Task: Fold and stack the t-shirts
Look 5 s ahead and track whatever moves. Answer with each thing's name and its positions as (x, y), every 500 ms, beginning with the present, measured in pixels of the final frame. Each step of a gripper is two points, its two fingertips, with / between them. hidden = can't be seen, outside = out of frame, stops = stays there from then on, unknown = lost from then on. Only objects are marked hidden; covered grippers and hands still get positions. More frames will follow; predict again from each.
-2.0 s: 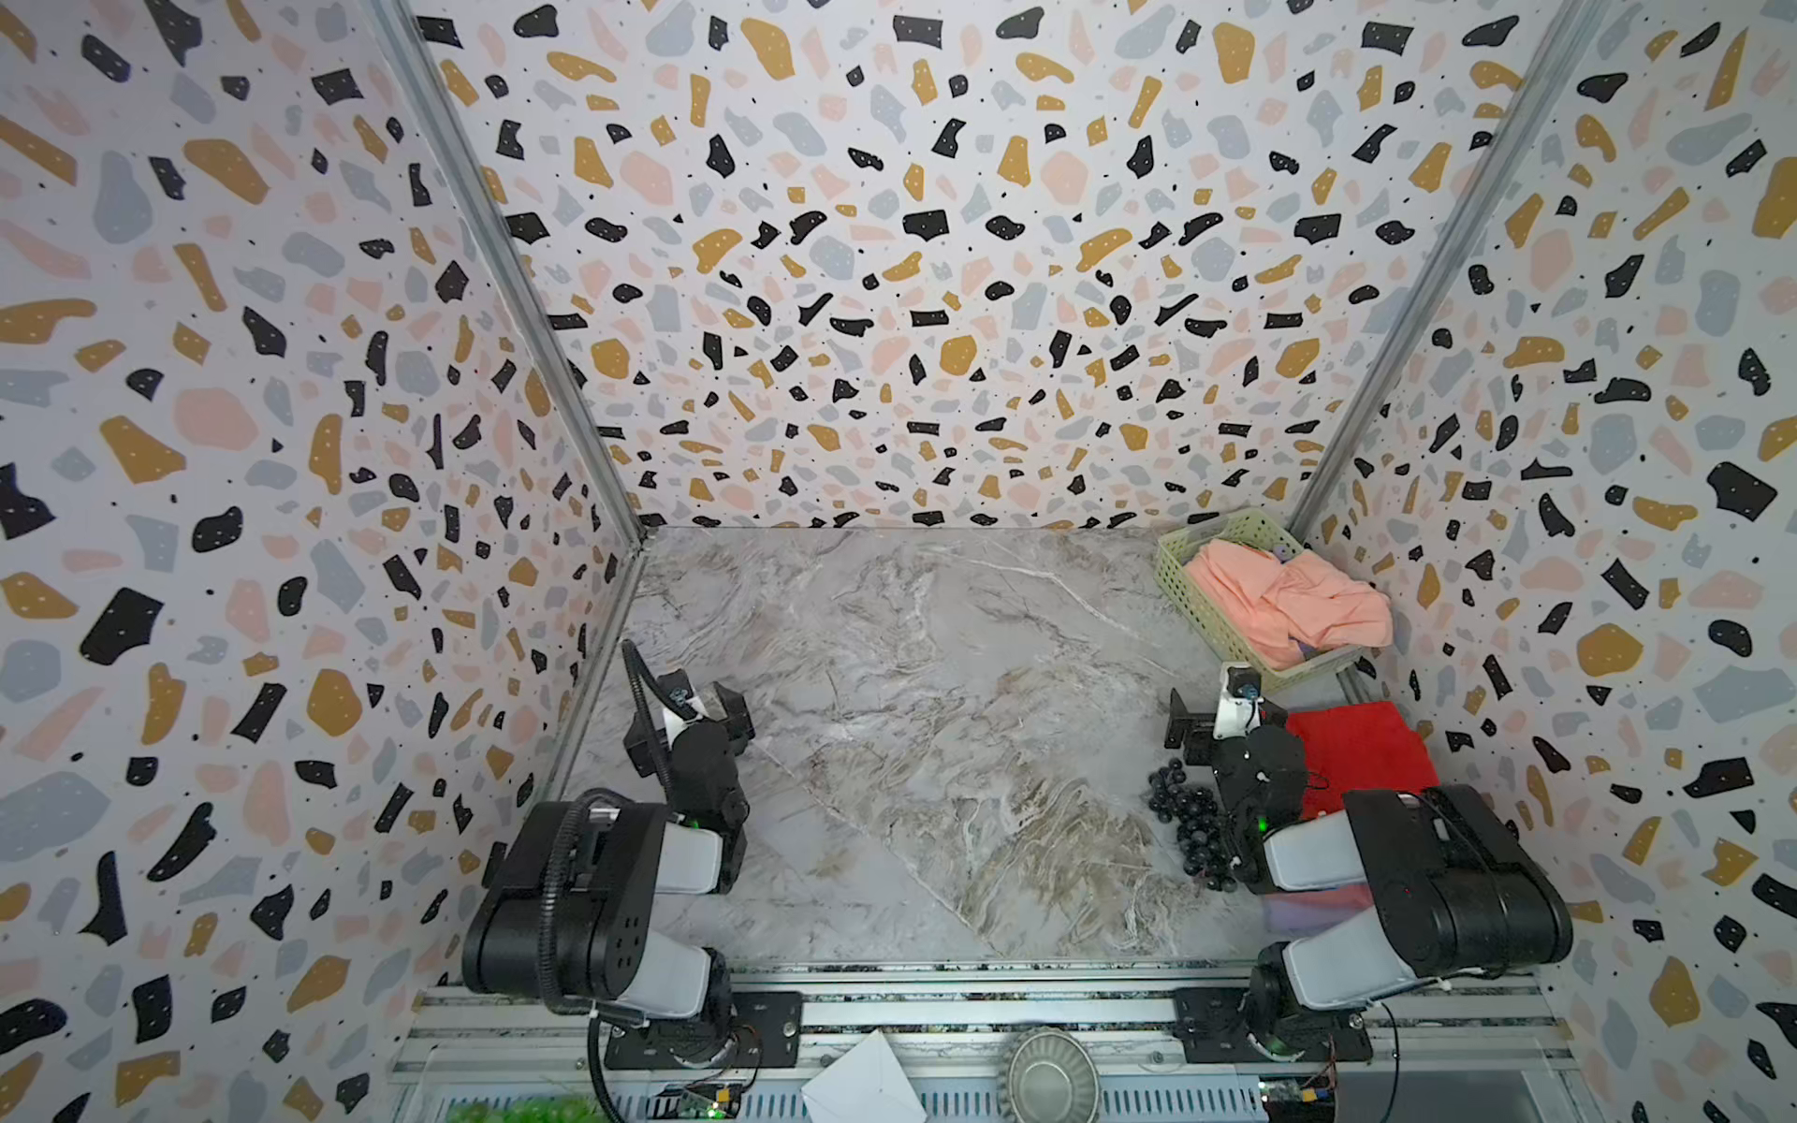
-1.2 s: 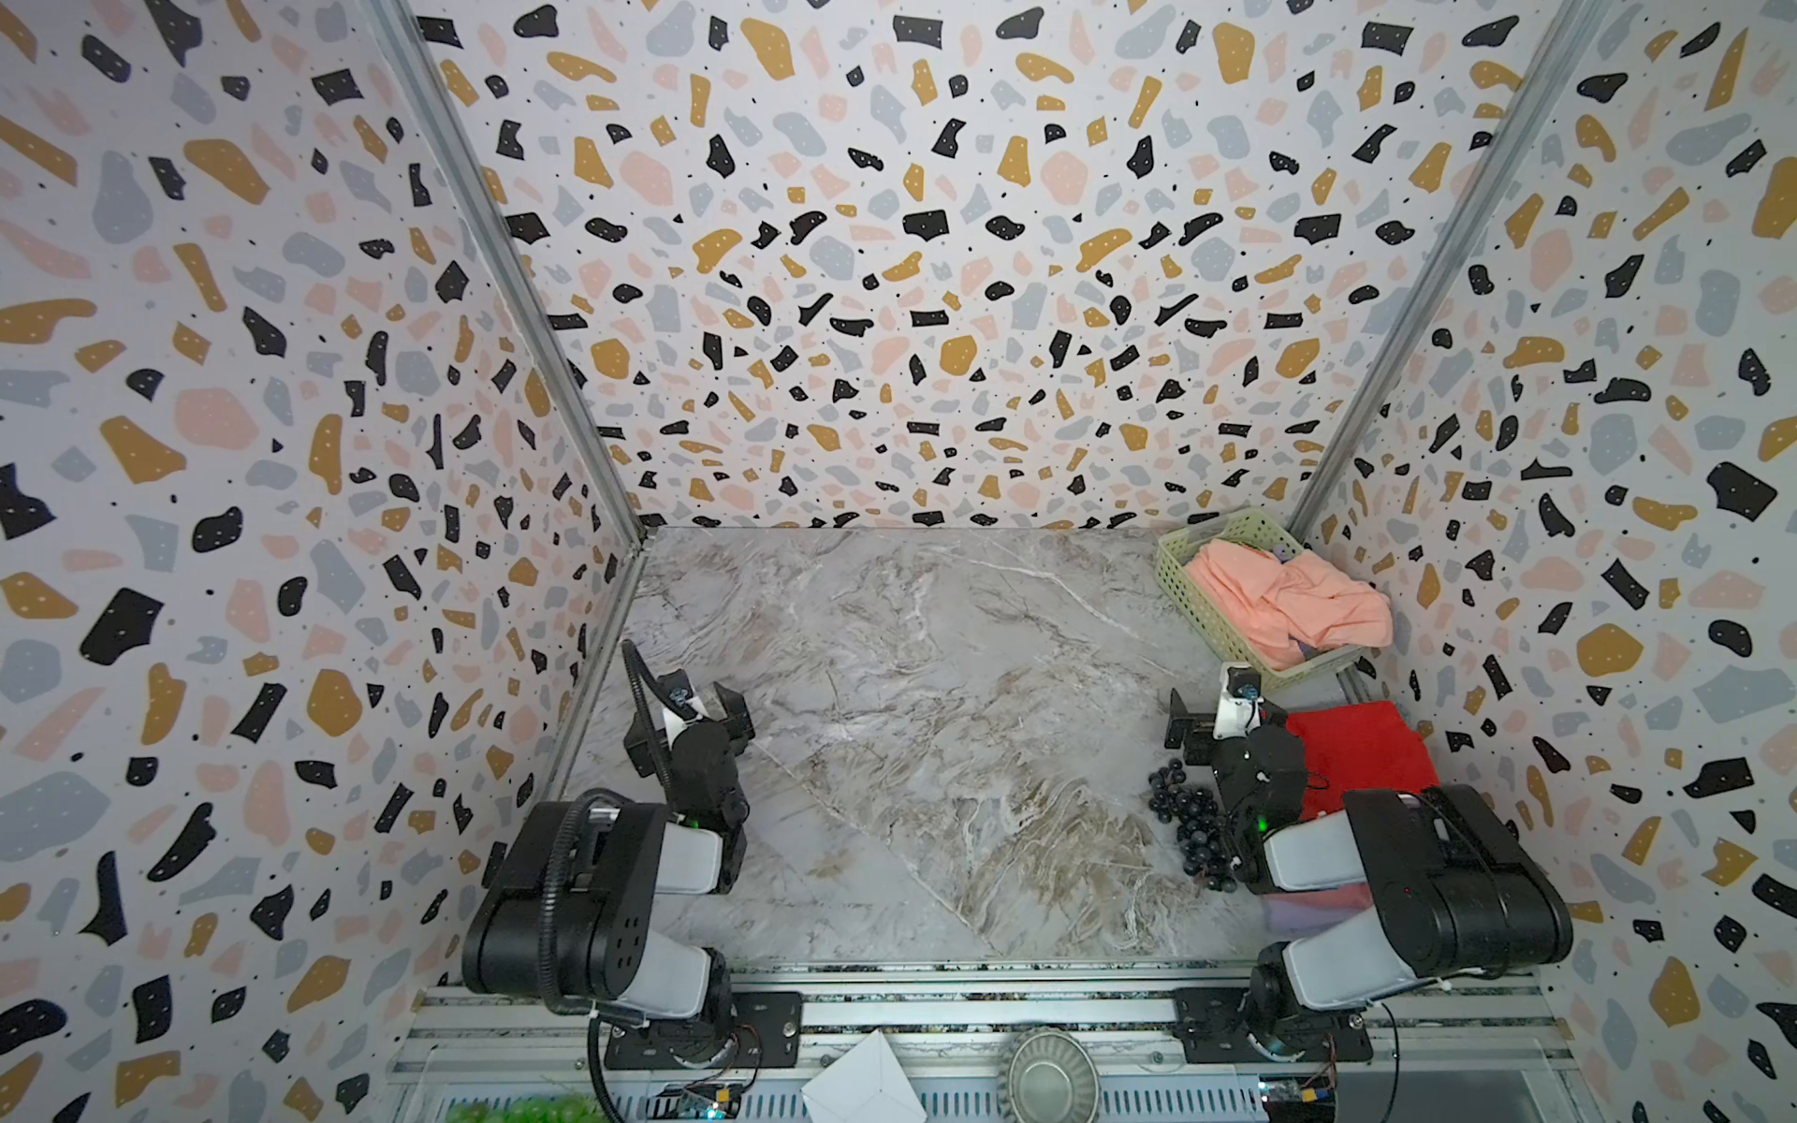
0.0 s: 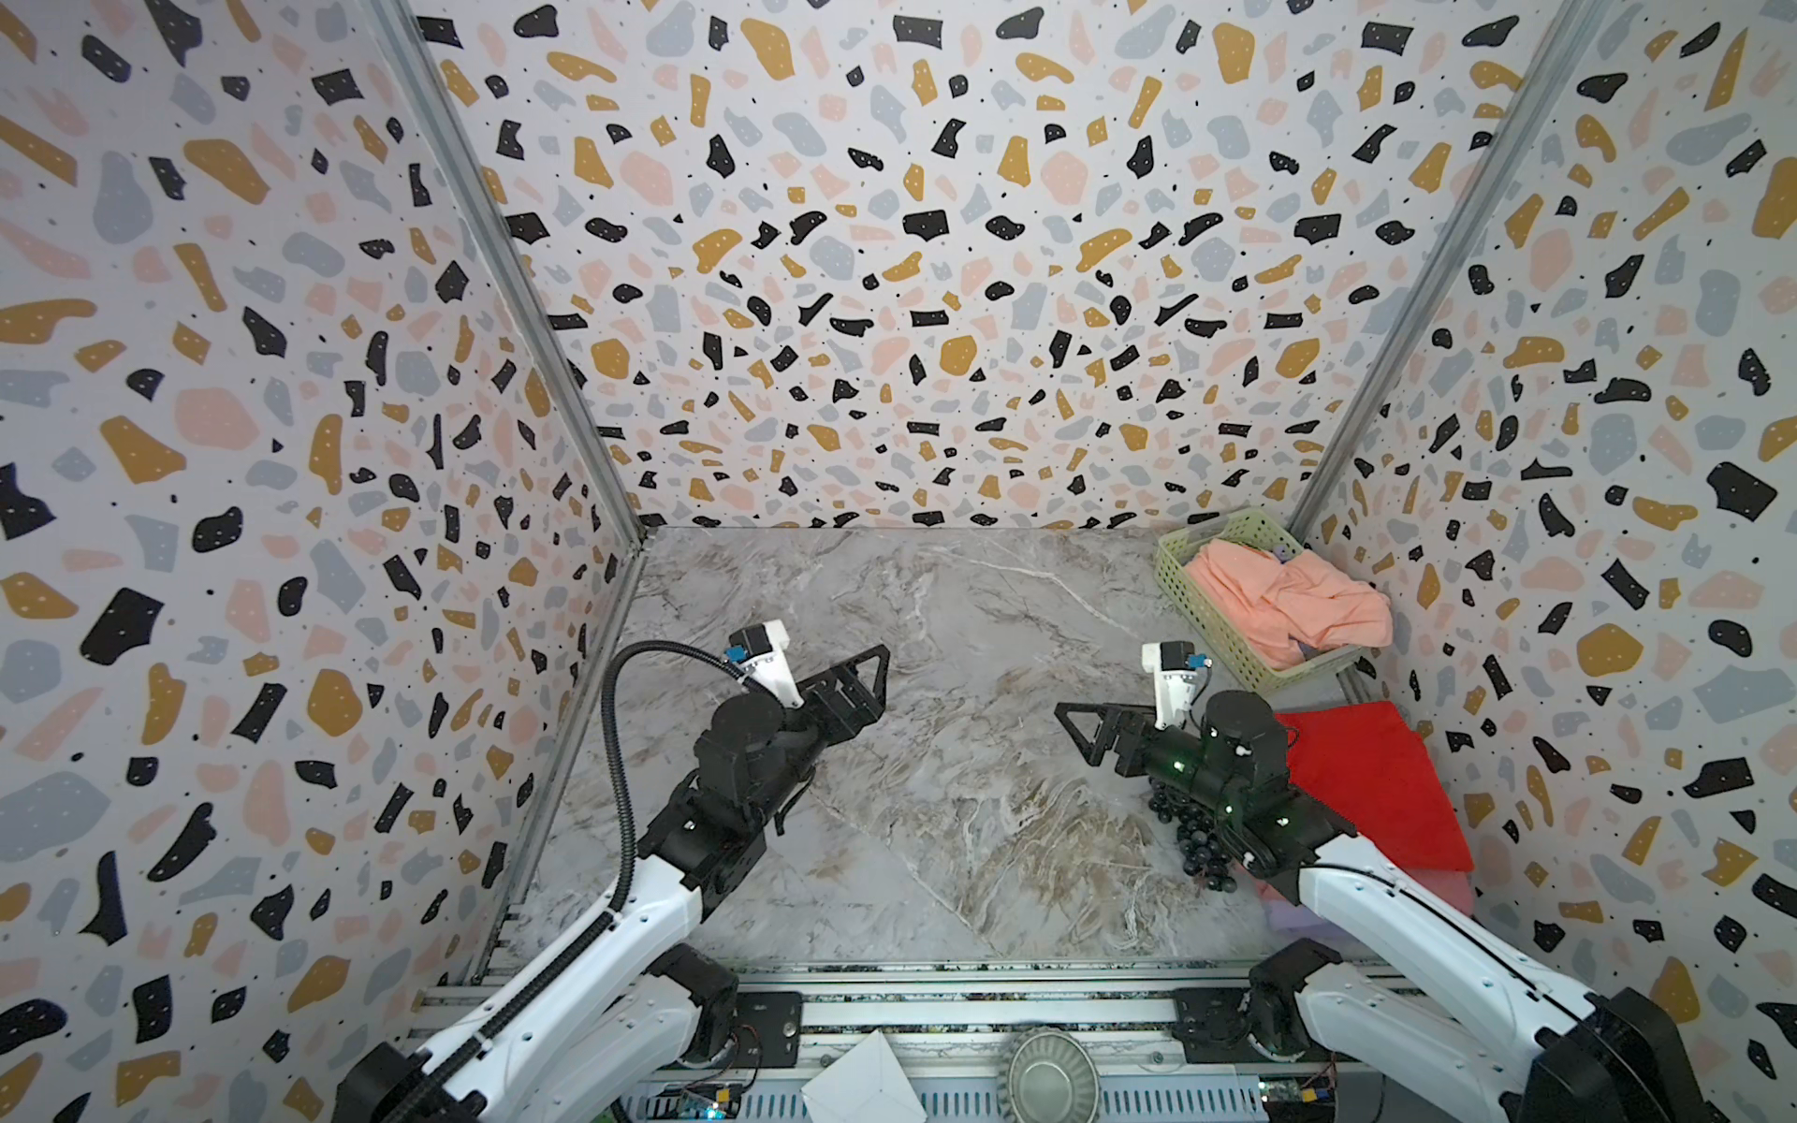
peach t-shirt with green print: (1286, 601) (1286, 601) (1286, 601) (1286, 601) (1216, 505) (957, 623) (820, 741) (820, 741) (840, 719) (906, 701) (971, 719)
left gripper: (848, 674)/(887, 649) (879, 612)/(913, 598) (960, 612)/(983, 612) (963, 612)/(985, 612) (960, 604)/(988, 601) (901, 601)/(932, 581) (854, 705)/(859, 674) (837, 750)/(845, 724) (854, 713)/(856, 693) (945, 692)/(942, 672) (1007, 709)/(1008, 691)
right gripper: (1059, 707)/(1098, 713) (1120, 587)/(1146, 592) (1213, 570)/(1227, 545) (1216, 587)/(1227, 564) (1233, 444)/(1244, 427) (1089, 404)/(1165, 393) (1045, 634)/(1075, 618) (983, 713)/(1002, 691) (963, 707)/(983, 691) (991, 665)/(1011, 649) (1020, 623)/(1047, 610)

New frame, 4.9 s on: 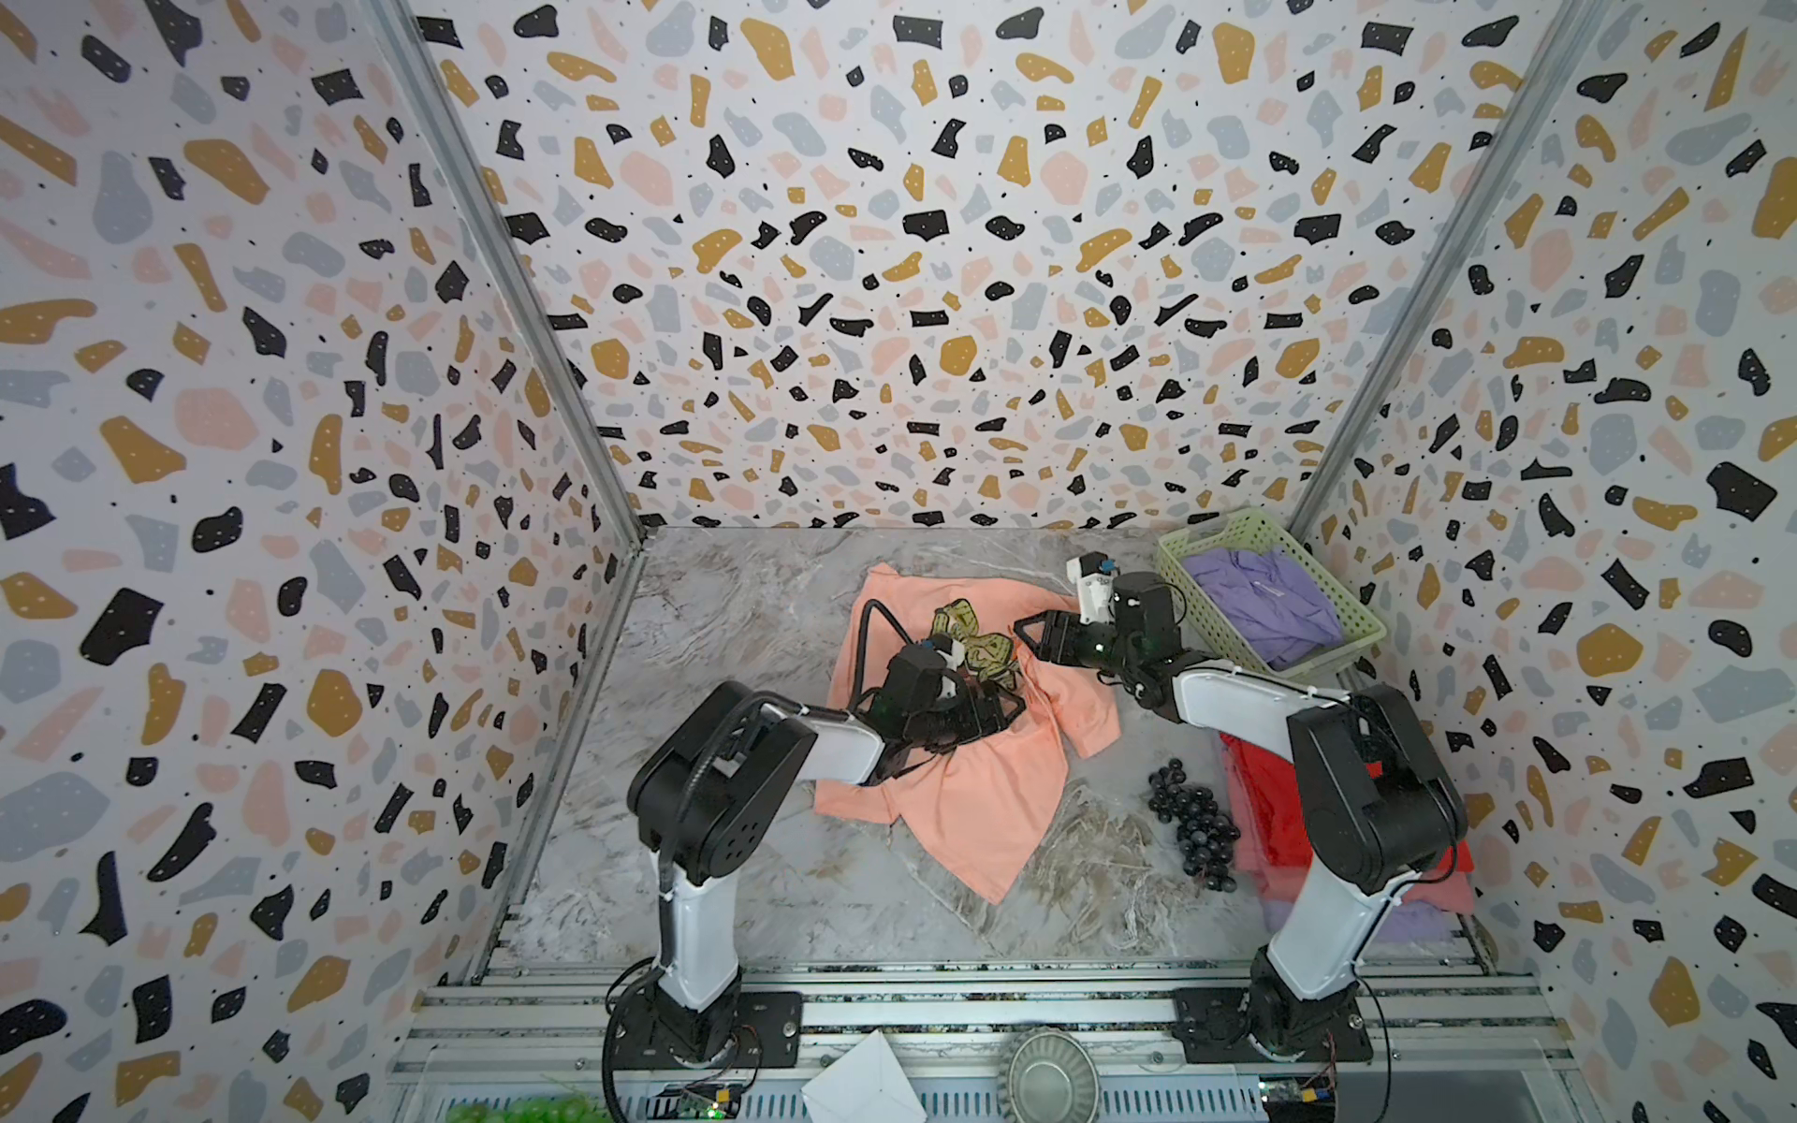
peach t-shirt with green print: (971, 719) (971, 719) (971, 719) (972, 718) (974, 714) (972, 621) (920, 597) (944, 682) (957, 691) (962, 693) (945, 683)
left gripper: (1016, 713)/(1019, 699) (1011, 698)/(1010, 666) (1077, 702)/(1087, 663) (1072, 686)/(1082, 659) (1068, 636)/(1075, 615) (951, 481)/(956, 468) (871, 517)/(881, 504) (834, 642)/(853, 625) (927, 689)/(936, 652) (964, 698)/(971, 670) (952, 645)/(960, 630)
right gripper: (1016, 629)/(1042, 615) (1060, 624)/(1093, 617) (1124, 668)/(1156, 665) (1054, 762)/(1081, 754) (1035, 777)/(1050, 768) (1076, 572)/(1087, 566) (1069, 555)/(1080, 549) (1061, 634)/(1072, 626) (1059, 750)/(1070, 741) (1064, 774)/(1075, 767) (1083, 714)/(1095, 705)

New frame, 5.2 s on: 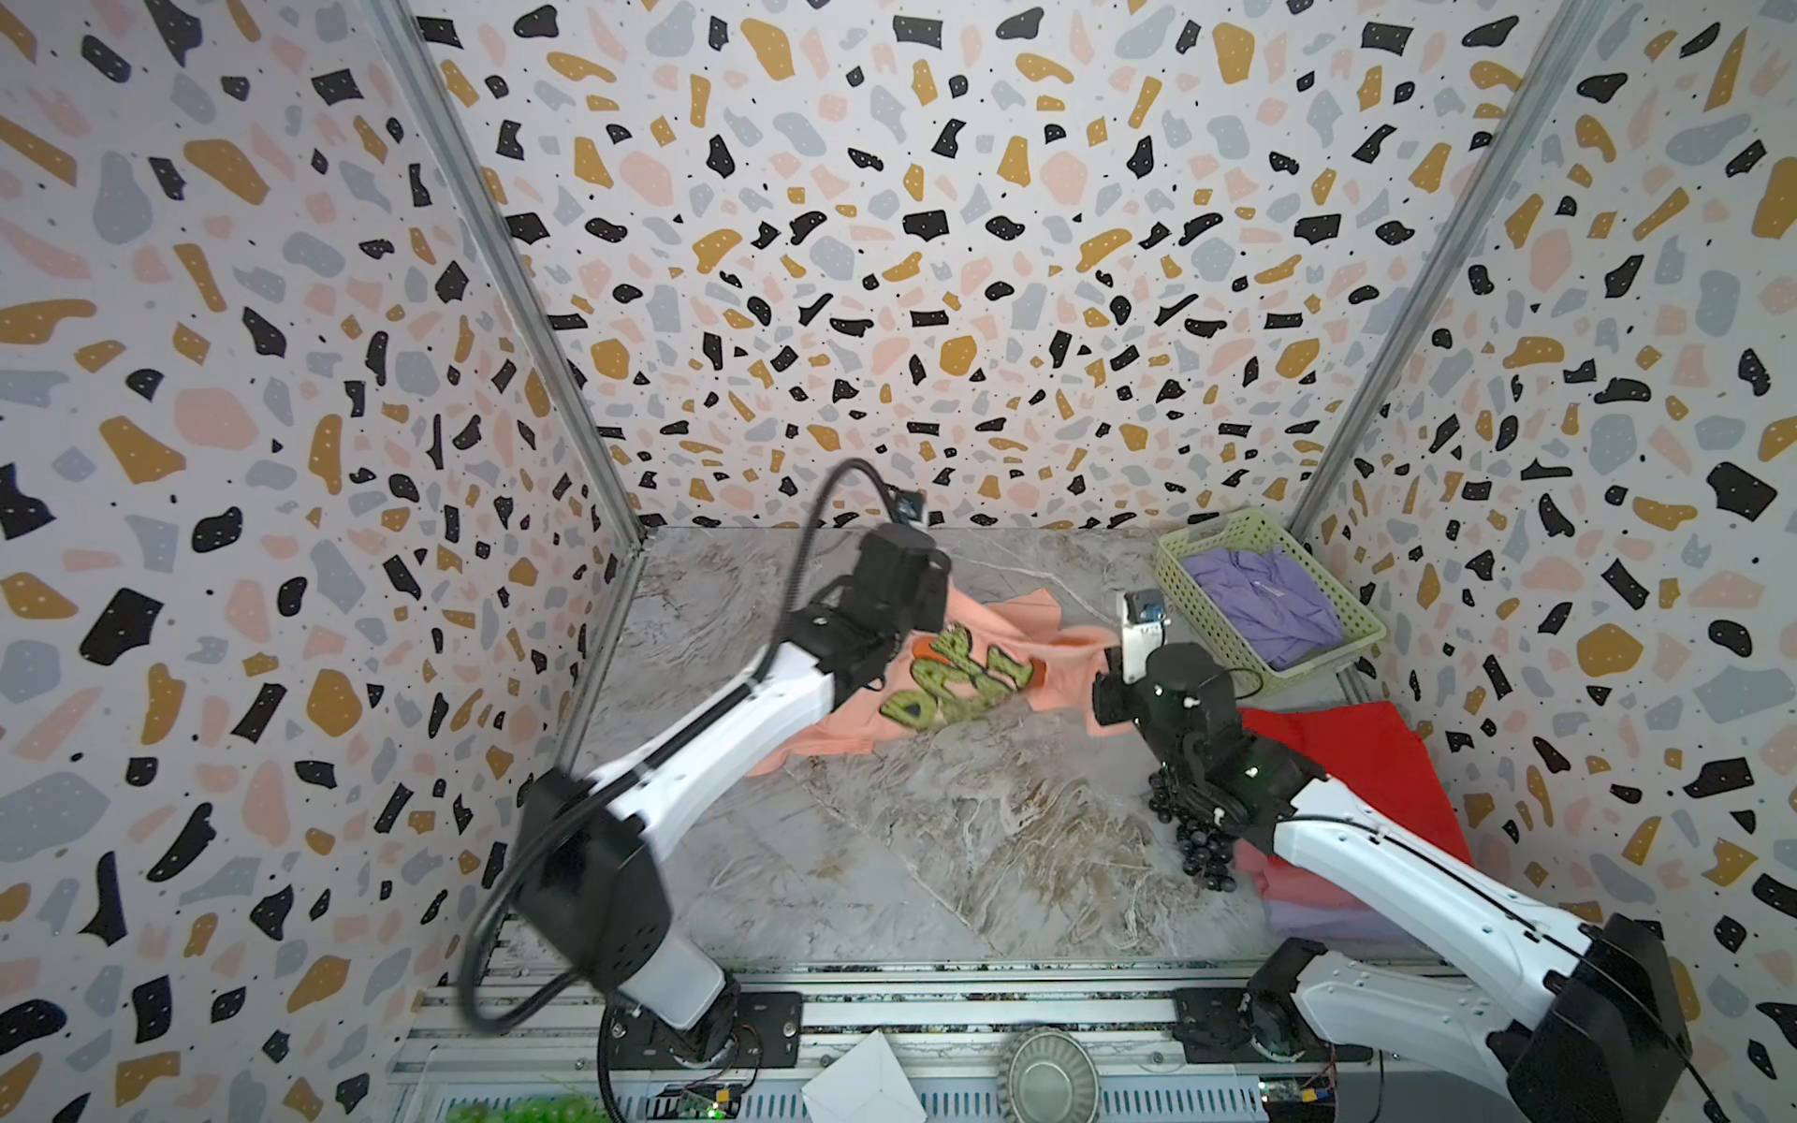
peach t-shirt with green print: (929, 674) (874, 611) (918, 561) (958, 537) (924, 637) (910, 671) (910, 671) (921, 673) (943, 676) (961, 679) (966, 681)
left gripper: (935, 601)/(943, 590) (740, 509)/(751, 500) (789, 463)/(799, 457) (812, 485)/(822, 478) (784, 591)/(816, 578) (783, 658)/(814, 643) (787, 717)/(807, 700) (799, 739)/(811, 720) (818, 730)/(827, 706) (826, 735)/(835, 713) (806, 740)/(824, 729)
right gripper: (1098, 665)/(1109, 654) (1108, 500)/(1120, 491) (1099, 446)/(1111, 439) (1102, 479)/(1113, 474) (1080, 609)/(1118, 613) (1032, 637)/(1072, 638) (981, 637)/(1009, 628) (981, 639)/(1003, 624) (1024, 642)/(1047, 626) (1053, 647)/(1076, 630) (1066, 650)/(1088, 633)

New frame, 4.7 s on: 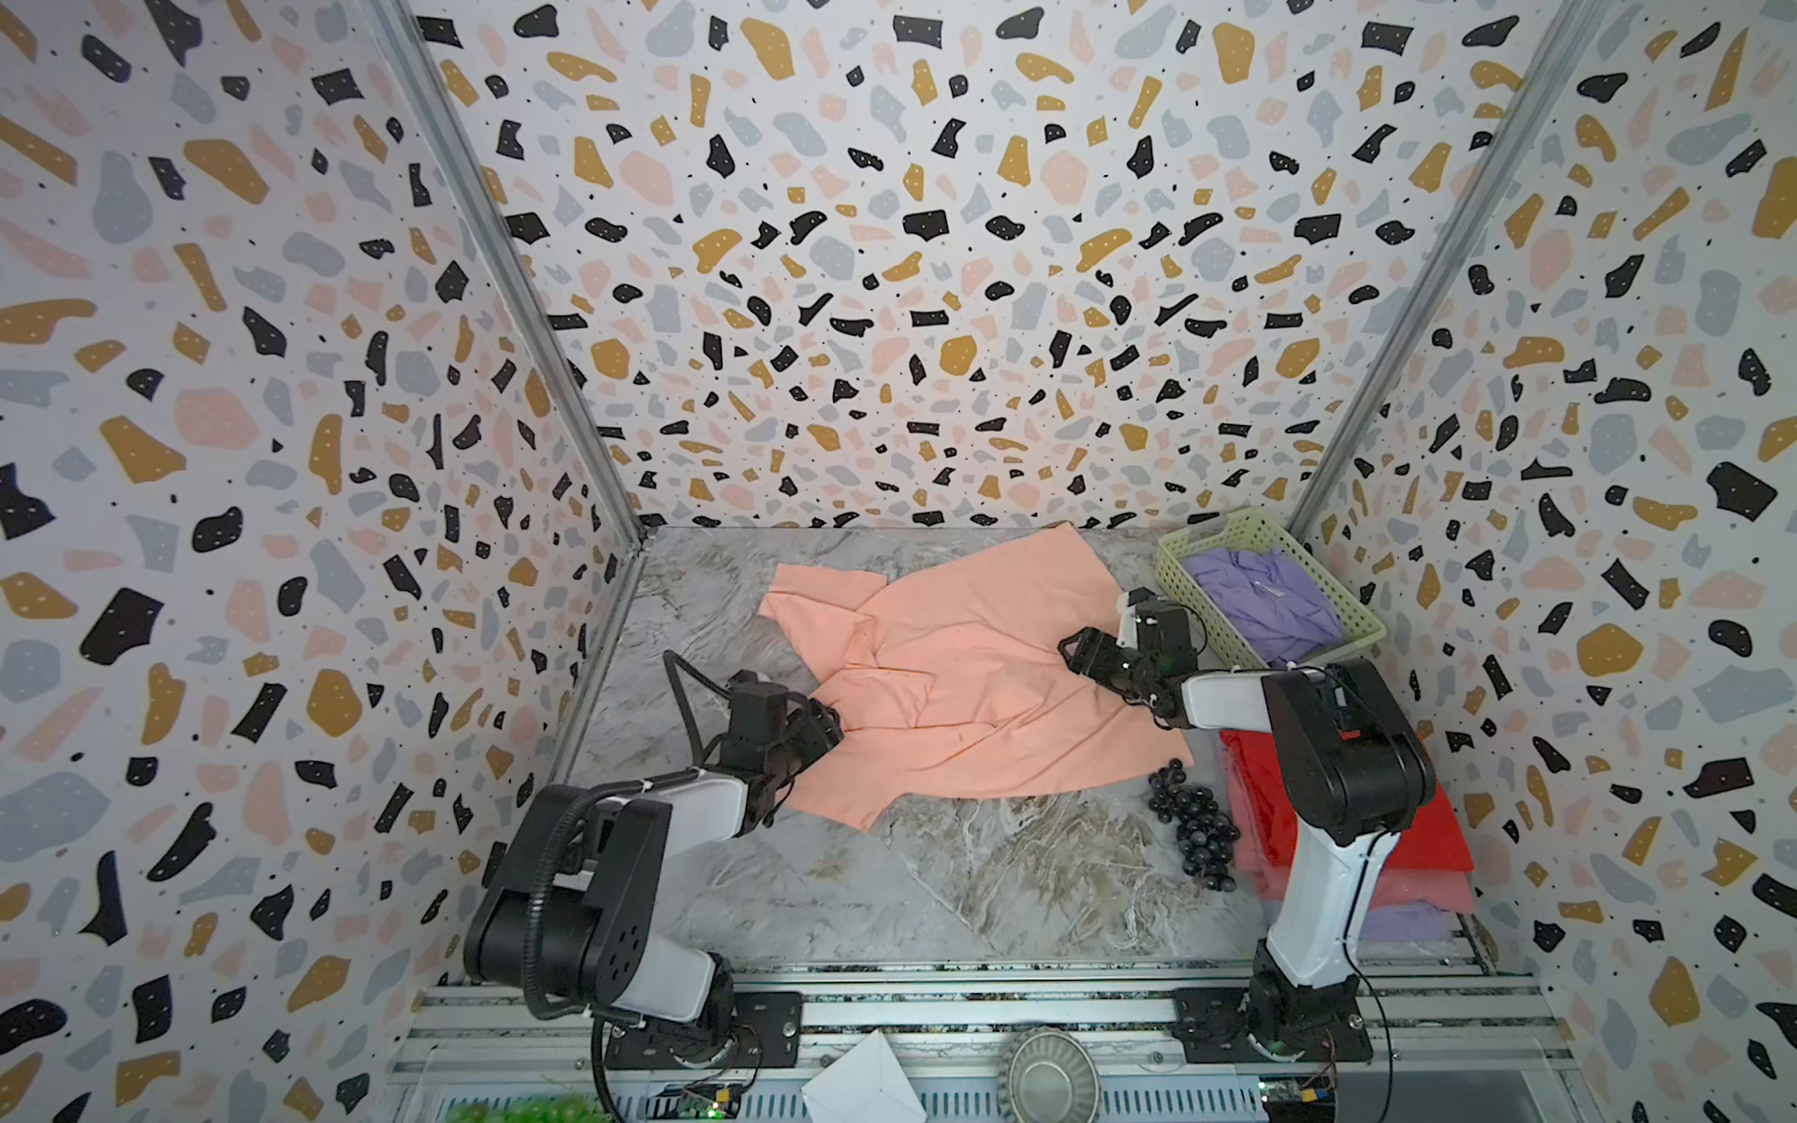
left gripper: (828, 738)/(837, 719) (795, 740)/(818, 733) (828, 717)/(841, 697) (849, 708)/(853, 677) (846, 706)/(848, 688) (792, 763)/(799, 751) (769, 787)/(777, 775) (797, 746)/(805, 734) (833, 696)/(840, 683) (868, 647)/(874, 633) (774, 655)/(782, 643)
right gripper: (1061, 649)/(1084, 632) (1068, 651)/(1090, 634) (1047, 616)/(1075, 603) (1019, 615)/(1046, 602) (1004, 630)/(1029, 614) (1007, 627)/(1033, 610) (1010, 626)/(1036, 609) (1016, 626)/(1042, 609) (1023, 626)/(1048, 609) (1030, 626)/(1055, 609) (1038, 631)/(1063, 612)

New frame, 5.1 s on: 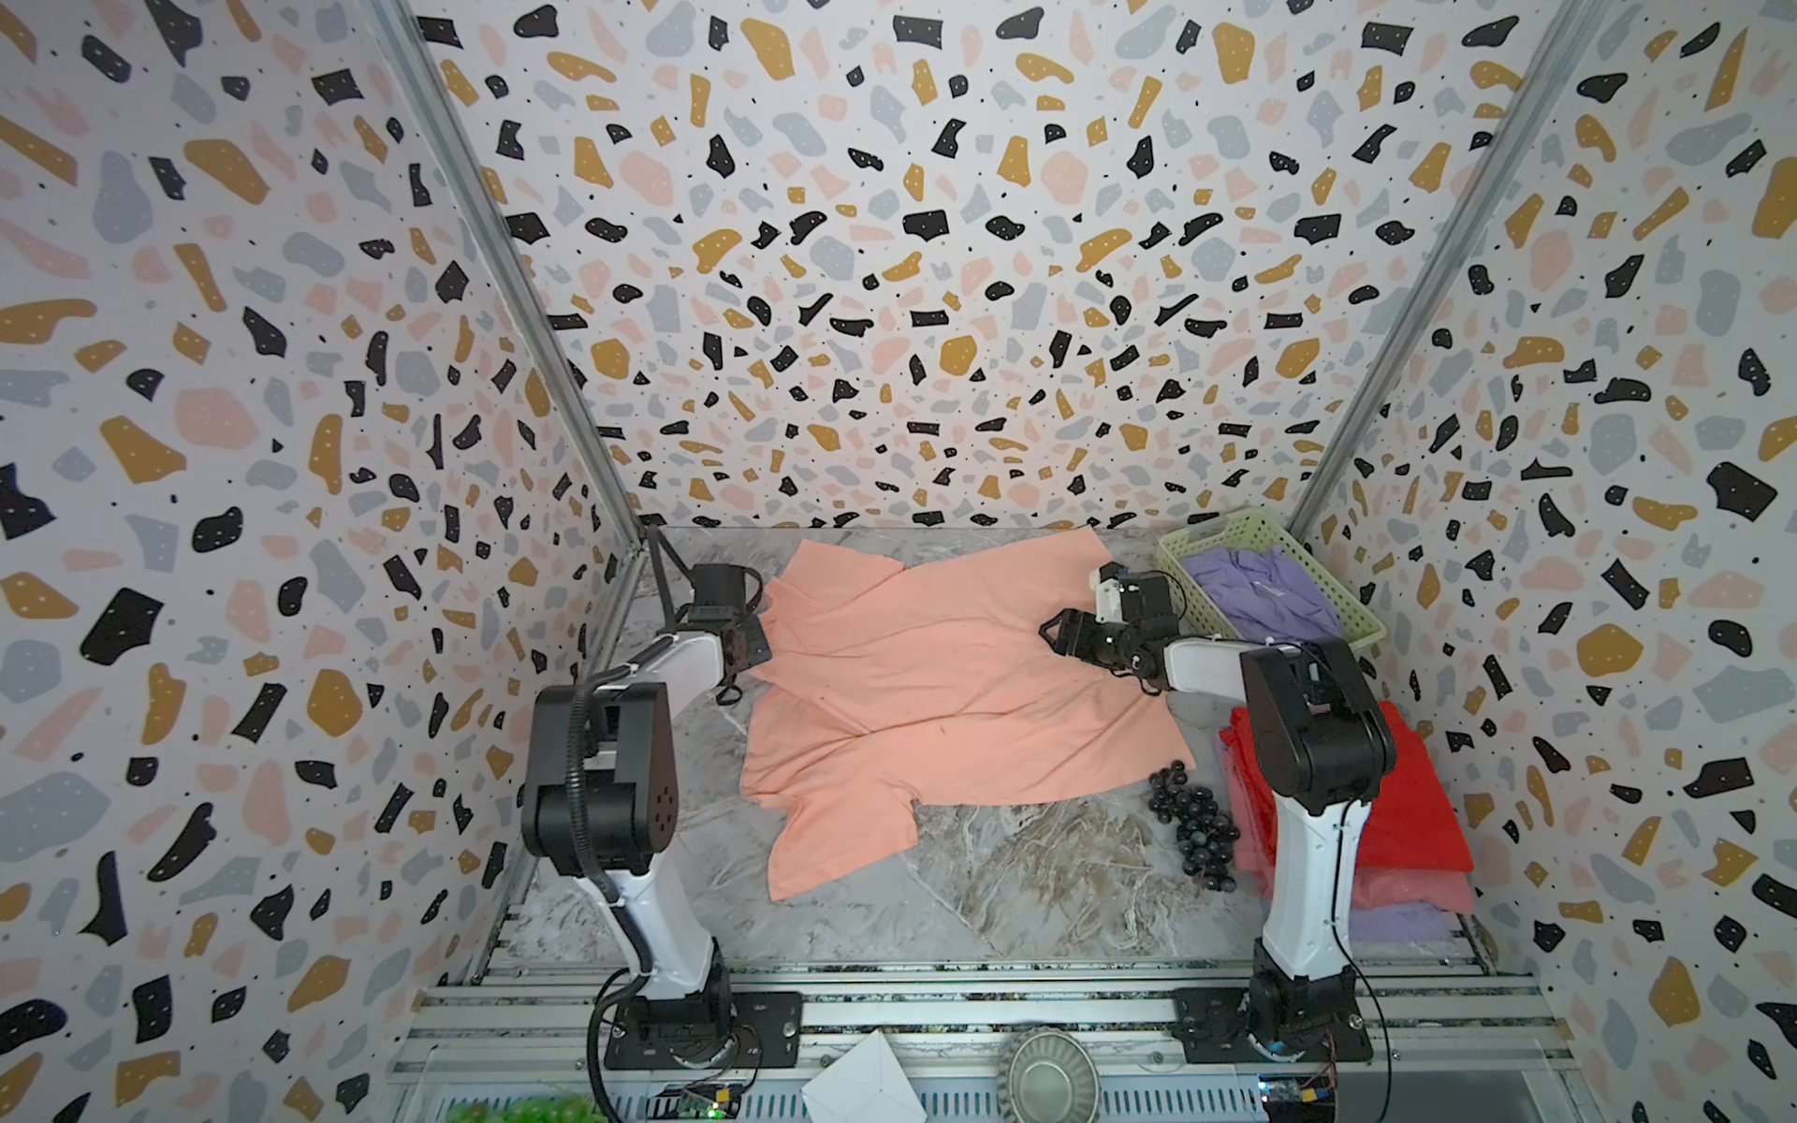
peach t-shirt with green print: (941, 693) (941, 693) (938, 694) (938, 695) (938, 696) (938, 704) (937, 739) stops
left gripper: (758, 657)/(767, 646) (756, 642)/(767, 631) (774, 583)/(793, 567) (781, 579)/(796, 565) (789, 576)/(800, 563) (787, 593)/(795, 582) (753, 684)/(762, 672) (753, 718)/(764, 704) (787, 693)/(798, 676) stops
right gripper: (1039, 632)/(1064, 612) (1044, 619)/(1069, 602) (1054, 544)/(1081, 533) (1057, 558)/(1078, 546) (1061, 571)/(1075, 559) (1072, 604)/(1081, 594) (1106, 697)/(1117, 688) (1122, 698)/(1134, 682) (1141, 682)/(1155, 659) stops

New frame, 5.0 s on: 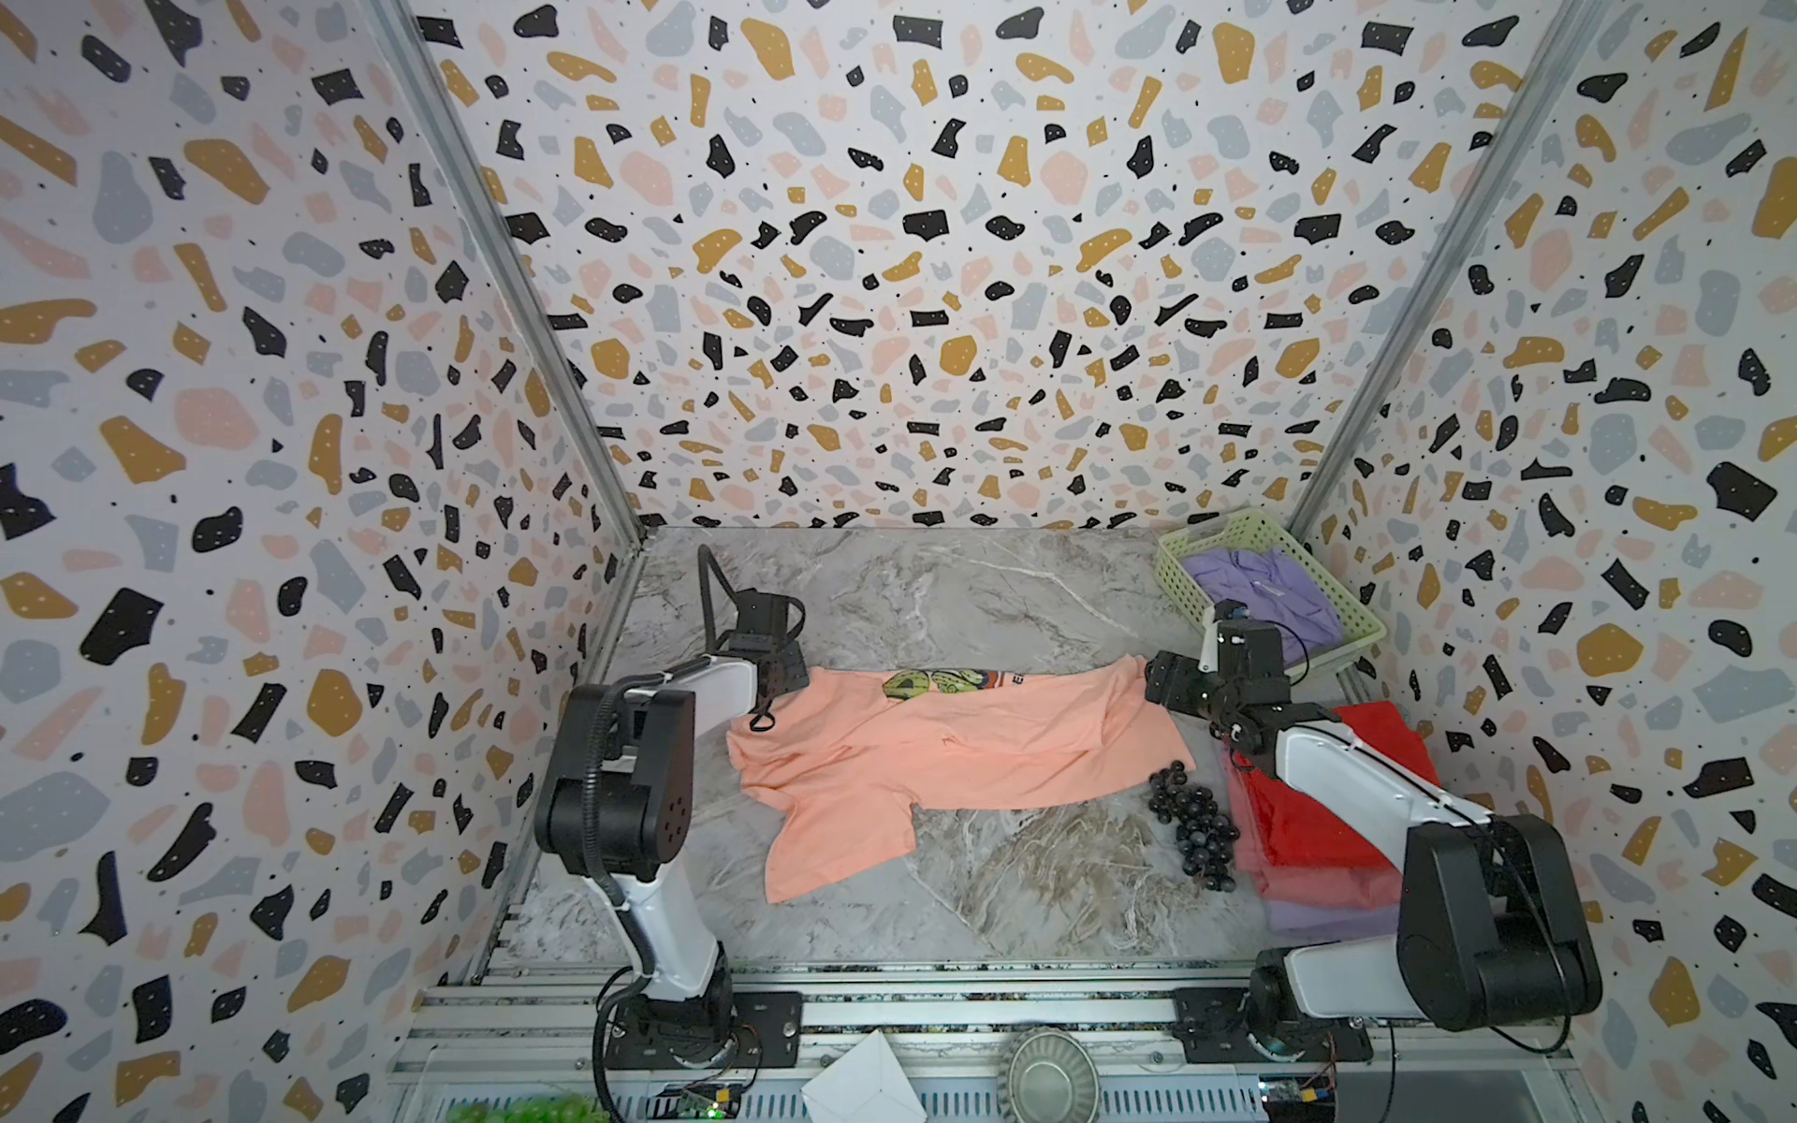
peach t-shirt with green print: (932, 752) (932, 752) (931, 751) (929, 750) (929, 750) (937, 720) (941, 659) (936, 613) (914, 644) (888, 672) (868, 685)
left gripper: (795, 685)/(803, 674) (799, 683)/(807, 672) (795, 667)/(804, 658) (786, 657)/(794, 649) (776, 657)/(784, 649) (736, 631)/(744, 625) (736, 516)/(746, 510) (747, 426)/(762, 419) (719, 551)/(751, 536) (709, 617)/(750, 599) (738, 618)/(769, 604)
right gripper: (1146, 677)/(1162, 654) (1152, 673)/(1169, 652) (1136, 664)/(1154, 646) (1119, 662)/(1135, 647) (1112, 667)/(1122, 655) (1149, 600)/(1158, 589) (1158, 488)/(1168, 477) (1157, 422)/(1171, 412) (1185, 553)/(1215, 553) (1182, 614)/(1222, 621) (1109, 601)/(1151, 604)

